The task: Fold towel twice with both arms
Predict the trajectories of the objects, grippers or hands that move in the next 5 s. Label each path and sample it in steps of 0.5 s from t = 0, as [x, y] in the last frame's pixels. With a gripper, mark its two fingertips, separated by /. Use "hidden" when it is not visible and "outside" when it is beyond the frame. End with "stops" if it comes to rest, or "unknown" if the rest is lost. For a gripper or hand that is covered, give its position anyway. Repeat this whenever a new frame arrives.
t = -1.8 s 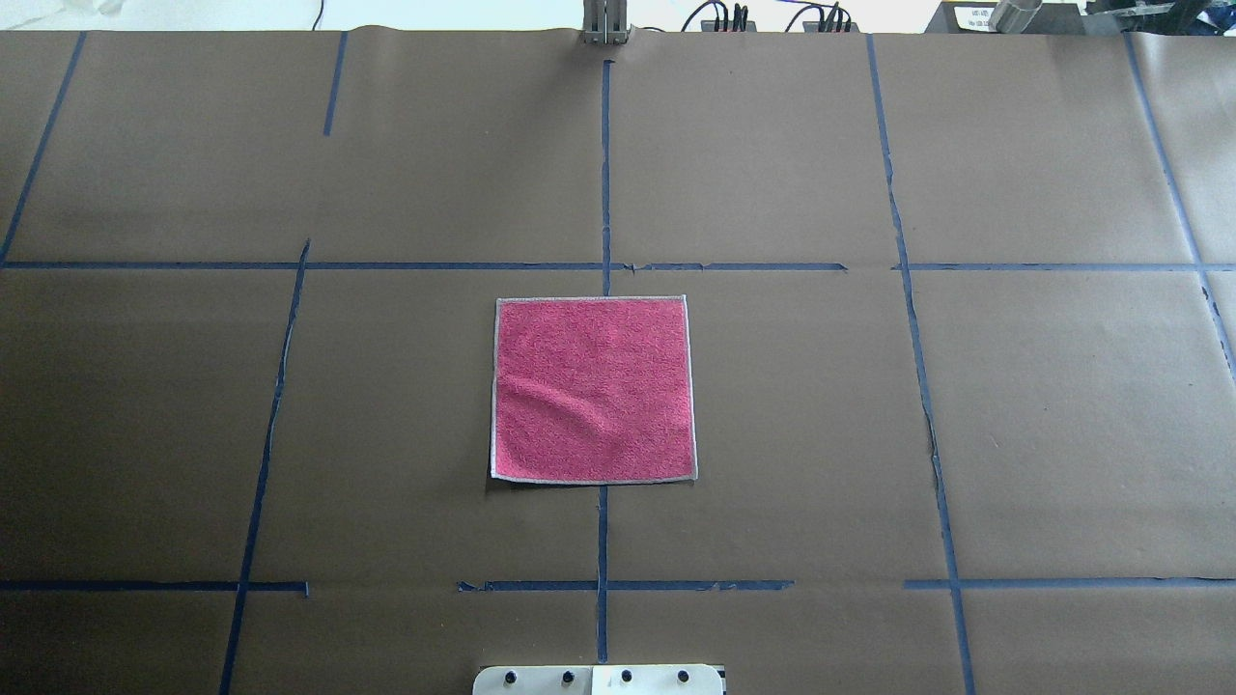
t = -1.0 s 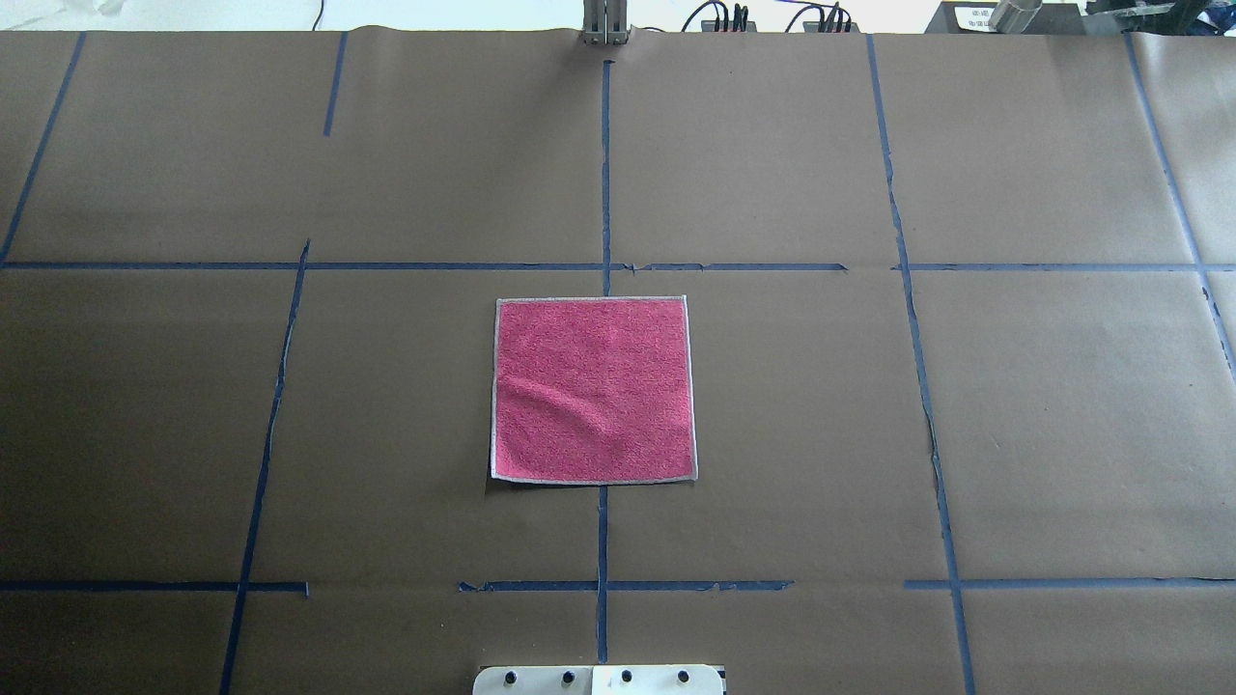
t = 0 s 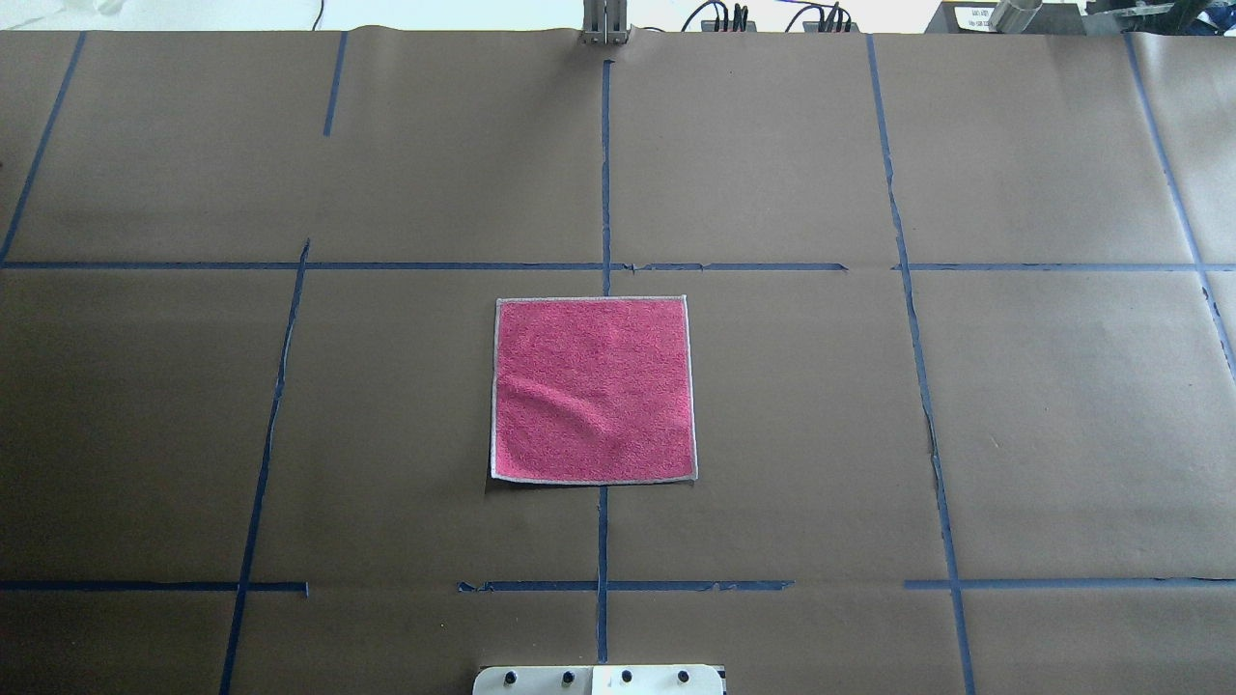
robot's left gripper: outside [117, 229]/[192, 242] [304, 346]/[381, 343] [404, 421]/[462, 409] [452, 437]/[498, 423] [465, 462]/[511, 450] [485, 473]/[502, 469] [493, 472]/[494, 472] stops
robot's right gripper: outside [1114, 245]/[1184, 240] [935, 304]/[1009, 311] [792, 373]/[853, 391] [730, 416]/[779, 436] [706, 423]/[756, 444] [704, 426]/[754, 446] [701, 435]/[751, 455] [694, 447]/[737, 465] [681, 451]/[721, 469] [675, 454]/[712, 470]

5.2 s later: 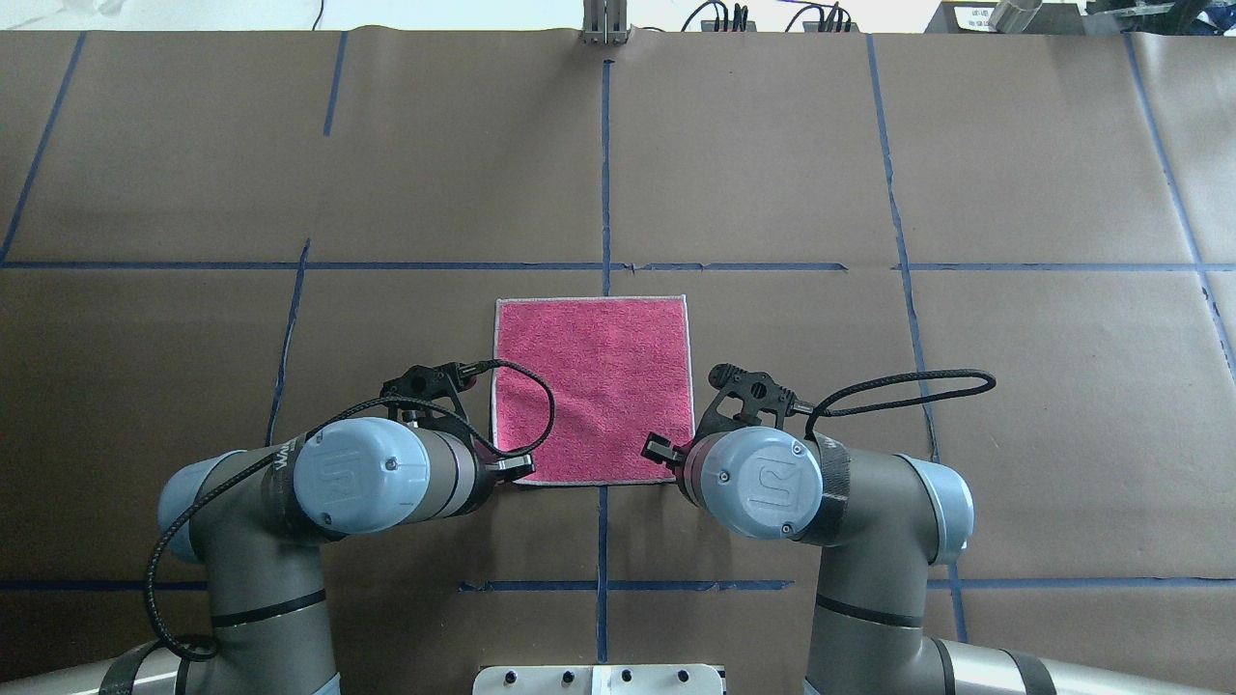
pink and grey towel: [593, 390] [593, 390] [593, 390] [593, 401] [593, 418] [595, 420] [594, 407] [593, 401] stops
robot's left gripper: [496, 471]/[497, 471] [497, 471]/[498, 471] [497, 471]/[498, 470] [499, 473]/[499, 472] [492, 487]/[493, 486] [487, 470]/[488, 470] [495, 423]/[496, 423] [492, 396]/[493, 395] [491, 375]/[492, 375] [454, 308]/[496, 299] [443, 318]/[516, 310]
robot's right gripper: [674, 459]/[710, 475] [675, 463]/[707, 477] [681, 463]/[691, 468] [684, 455]/[685, 455] [698, 453]/[699, 453] [704, 457]/[704, 457] [700, 408]/[700, 408] [682, 367]/[682, 367] [672, 337]/[684, 343] [668, 276]/[722, 299] [694, 252]/[764, 271]

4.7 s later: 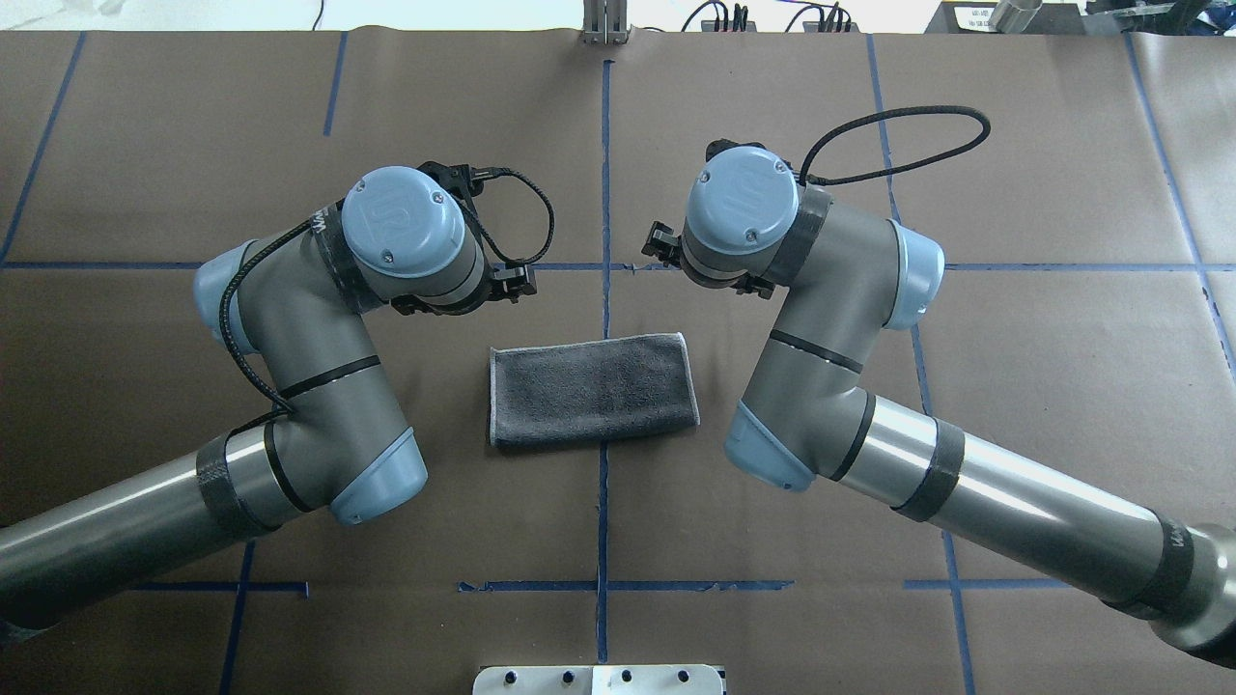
pink and grey towel: [593, 392] [593, 392] [593, 392] [593, 392] [593, 392] [593, 392] [602, 392] [626, 390] [644, 379] stops
robot's left gripper: [440, 304]/[505, 293] [447, 342]/[519, 335] [466, 397]/[524, 384] [483, 429]/[524, 417] [482, 435]/[519, 424] [500, 431]/[505, 430] [515, 430]/[517, 430] [580, 413]/[582, 413] [658, 379]/[660, 379] [685, 366]/[686, 365] [690, 353]/[707, 348]
robot's right gripper: [672, 262]/[738, 286] [728, 245]/[800, 259] [825, 236]/[899, 238] [853, 239]/[928, 239] [854, 238]/[929, 239] [855, 238]/[930, 238] [856, 237]/[931, 238] [867, 233]/[942, 235] [878, 234]/[953, 234] stops

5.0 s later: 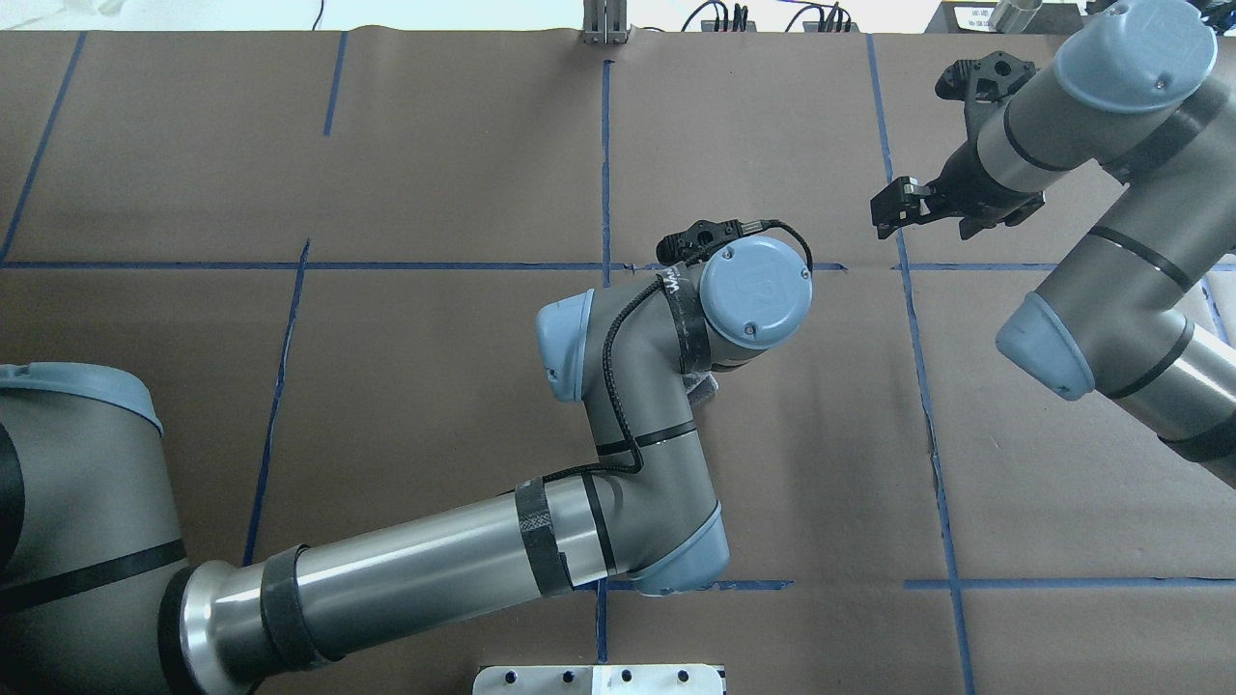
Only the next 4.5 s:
robot's left gripper: [688, 351]/[711, 346] [636, 318]/[712, 310] [456, 279]/[536, 289] [178, 221]/[252, 251] outside outside outside outside outside outside
robot's right gripper: [881, 233]/[957, 233] [897, 224]/[972, 223] [1012, 219]/[1086, 210] [1211, 255]/outside outside outside outside outside stops

